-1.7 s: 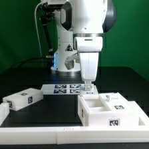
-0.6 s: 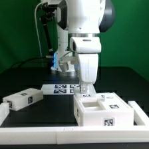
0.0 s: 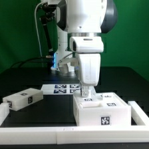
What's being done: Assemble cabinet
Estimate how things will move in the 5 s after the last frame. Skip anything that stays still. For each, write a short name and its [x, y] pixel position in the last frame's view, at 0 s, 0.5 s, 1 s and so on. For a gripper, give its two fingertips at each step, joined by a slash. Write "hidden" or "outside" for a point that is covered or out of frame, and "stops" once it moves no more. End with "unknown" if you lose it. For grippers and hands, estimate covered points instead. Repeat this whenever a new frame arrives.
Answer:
white cabinet door with handle: [86, 97] [87, 98] [88, 100] [89, 102] stops
gripper: [84, 96]/[84, 95] [84, 96]/[84, 95] [86, 99]/[86, 98] [87, 101]/[86, 100] [89, 101]/[85, 95] [90, 85]/[94, 84] [93, 87]/[102, 85] [85, 89]/[103, 86] [80, 90]/[104, 87] [79, 92]/[105, 89] [80, 102]/[105, 99]

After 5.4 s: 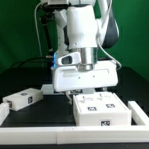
white cabinet body: [102, 111] [102, 111] [102, 111] [104, 111] [105, 111] [100, 109] [99, 107] [97, 102] [97, 99] [97, 98] [95, 96]
white cabinet door with handle: [89, 103] [89, 103] [90, 103] [92, 103] [93, 103] [89, 102] [89, 100] [90, 96] [92, 94] [92, 94] [94, 92]
gripper: [74, 105]/[99, 102] [72, 106]/[97, 103] [71, 109]/[97, 107] [77, 110]/[102, 107] [77, 109]/[98, 106] [83, 108]/[85, 108] [82, 107]/[82, 107] [80, 94]/[80, 94] [81, 82]/[81, 82] [81, 82]/[81, 82] [80, 75]/[80, 75]

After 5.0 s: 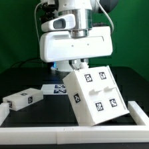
white cabinet body: [95, 96] [99, 95] [103, 96] [106, 98] [107, 101] [108, 104] stops
white cabinet door with handle: [94, 92] [97, 92] [97, 93] [96, 96] [96, 102] [96, 108] stops
gripper: [80, 75]/[80, 75] [85, 72]/[85, 72] [94, 77]/[94, 77] [95, 70]/[95, 70] [92, 69]/[92, 69] [96, 68]/[96, 68] [95, 71]/[95, 71] [82, 75]/[101, 71] [63, 70]/[88, 66] [60, 71]/[85, 67] [39, 74]/[64, 72]

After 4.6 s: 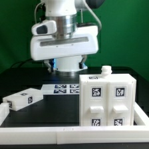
white rectangular cabinet top: [23, 99] [23, 99] [23, 99] [23, 99] [23, 99] [23, 99] [23, 99] [25, 97] [36, 88] [47, 79] [57, 71]
gripper: [57, 71]/[83, 67] [34, 75]/[58, 72] [35, 74]/[59, 73] [21, 74]/[41, 76] [22, 76]/[40, 79] [15, 83]/[34, 88] [15, 91]/[36, 96] [19, 97]/[37, 101] [21, 97]/[36, 101] [37, 87]/[53, 89] [53, 68]/[71, 69]

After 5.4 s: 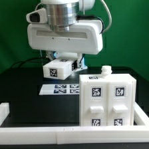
white rectangular cabinet top: [61, 68] [67, 59] [81, 52] [83, 52] [89, 54] [95, 57] [102, 59] [105, 61] [97, 60] [98, 60] [102, 60]
gripper: [57, 65]/[75, 67] [60, 58]/[80, 60] [72, 52]/[95, 53] [73, 51]/[96, 52] [81, 54]/[105, 55] [89, 56]/[114, 57] [96, 59]/[121, 60] [96, 61]/[120, 63] [88, 61]/[113, 62] [87, 61]/[112, 62] [91, 61]/[115, 62]

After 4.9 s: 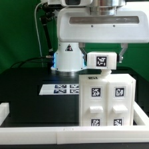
white cabinet body: [107, 104] [107, 104] [107, 104] [107, 104] [106, 103] [102, 102] stops
white rectangular cabinet top: [102, 60] [102, 61] [105, 60] [107, 59] [107, 59] [100, 61] [100, 62] [100, 64] [99, 66] stops
gripper: [90, 61]/[115, 62] [90, 61]/[115, 62] [91, 62]/[116, 62] [99, 63]/[123, 64] [93, 64]/[118, 64] [89, 65]/[113, 65] [90, 67]/[114, 67] [91, 67]/[115, 68] [86, 67]/[120, 68] [88, 59]/[123, 59] [93, 58]/[129, 58]

